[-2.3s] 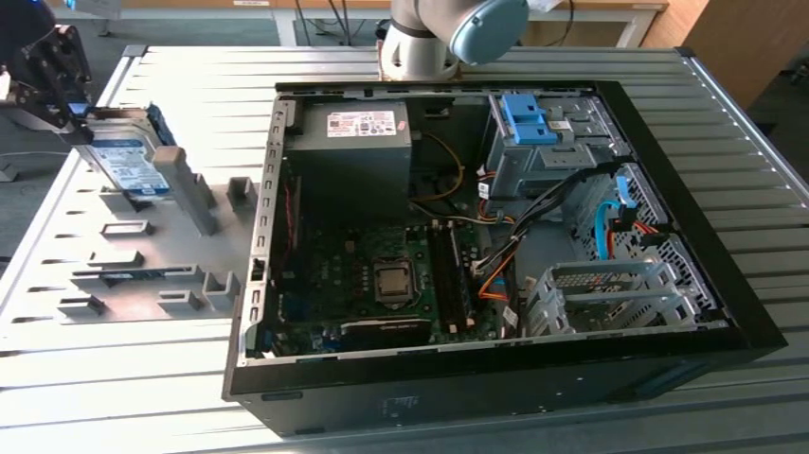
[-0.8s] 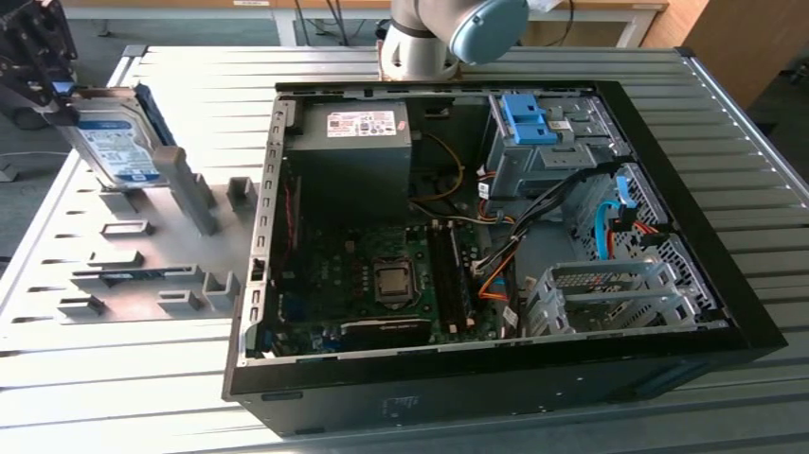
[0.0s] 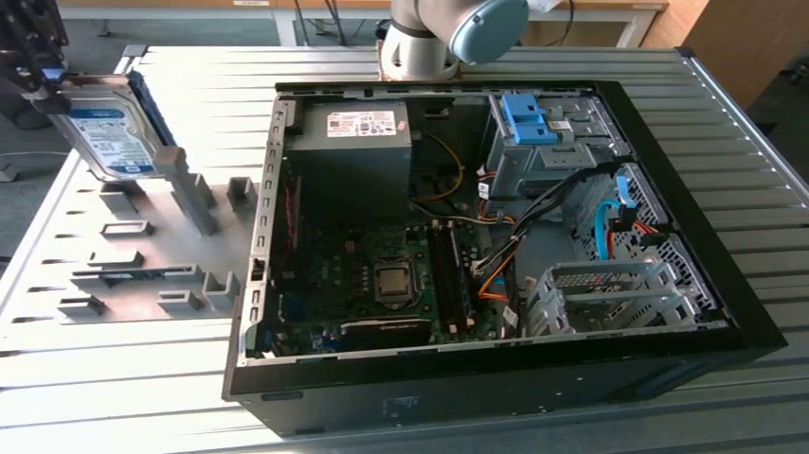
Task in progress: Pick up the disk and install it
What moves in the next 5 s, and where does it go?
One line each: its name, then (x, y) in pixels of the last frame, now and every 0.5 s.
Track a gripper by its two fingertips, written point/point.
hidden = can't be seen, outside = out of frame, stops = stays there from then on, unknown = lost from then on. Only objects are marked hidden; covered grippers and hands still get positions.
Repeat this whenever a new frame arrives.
hard disk in blue caddy: (118, 129) (113, 122) (108, 115) (104, 107) (98, 99) (92, 90) (85, 80) (79, 70) (73, 61) (68, 53) (62, 44)
gripper: (70, 95)/(60, 111) (65, 87)/(55, 103) (60, 79)/(49, 96) (53, 71)/(42, 87) (47, 62)/(36, 78) (39, 51)/(27, 67) (31, 40)/(18, 56) (21, 26)/(8, 42) (14, 16)/outside (7, 6)/outside outside

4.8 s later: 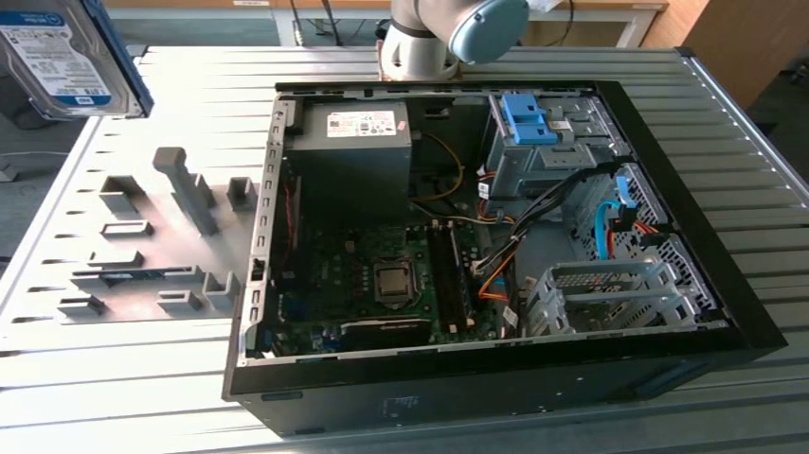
hard disk in blue caddy: (64, 48) (57, 38) (53, 31) (53, 31) (52, 30) (52, 29) (54, 29) (58, 29) stops

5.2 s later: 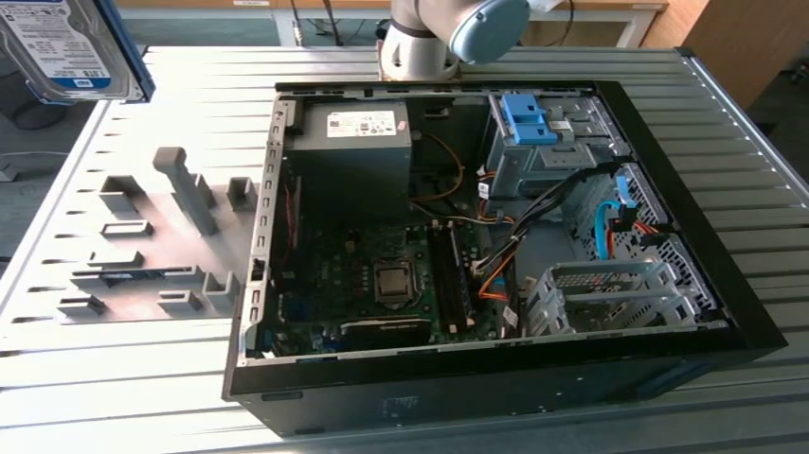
hard disk in blue caddy: (63, 29) (67, 29) (71, 29) (74, 29) (76, 29) (77, 29) (80, 29) (86, 29) stops

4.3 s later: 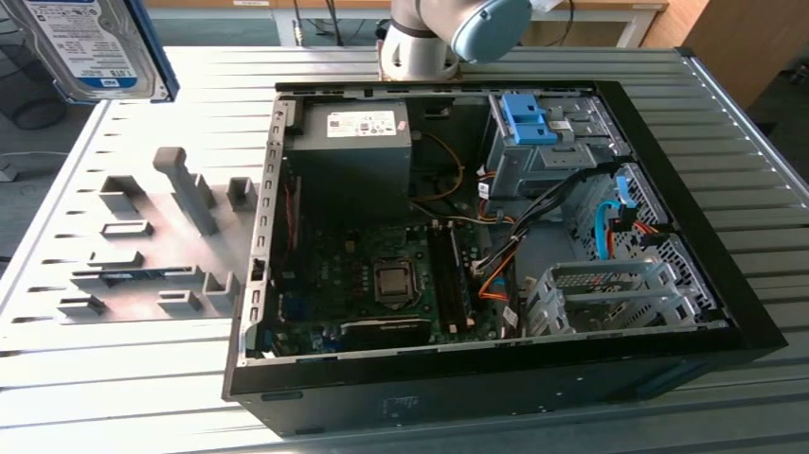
hard disk in blue caddy: (90, 29) (90, 30) (92, 30) (95, 30) (98, 30) (104, 30) (109, 30) (113, 30) (117, 30) (121, 30) (124, 30)

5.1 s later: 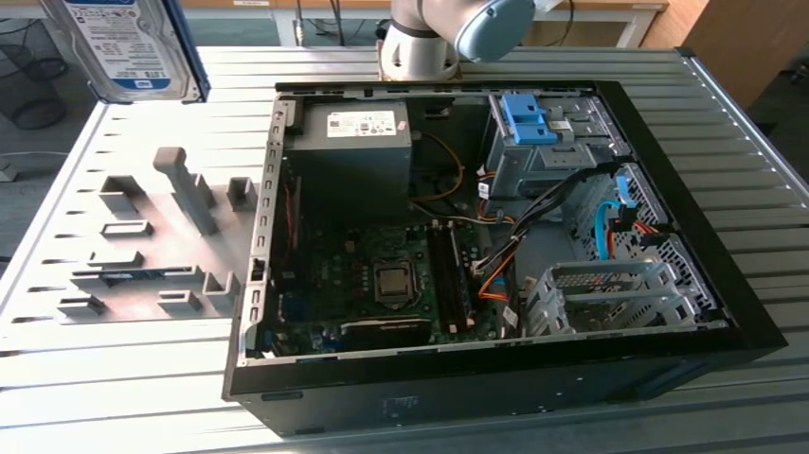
hard disk in blue caddy: (125, 30) (129, 30) (134, 30) (138, 30) (143, 30) (147, 30) (151, 29) (154, 29) stops

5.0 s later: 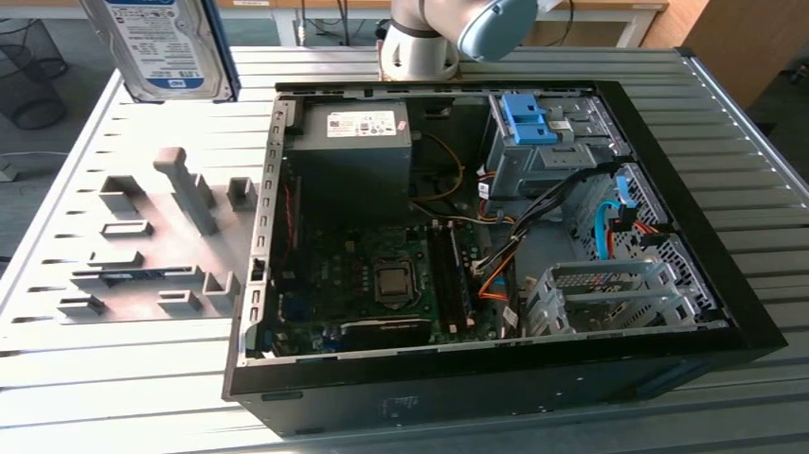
hard disk in blue caddy: (161, 29) (163, 29) (166, 29) (169, 29) (171, 29) (174, 29) (176, 29) (178, 29) (180, 29) stops

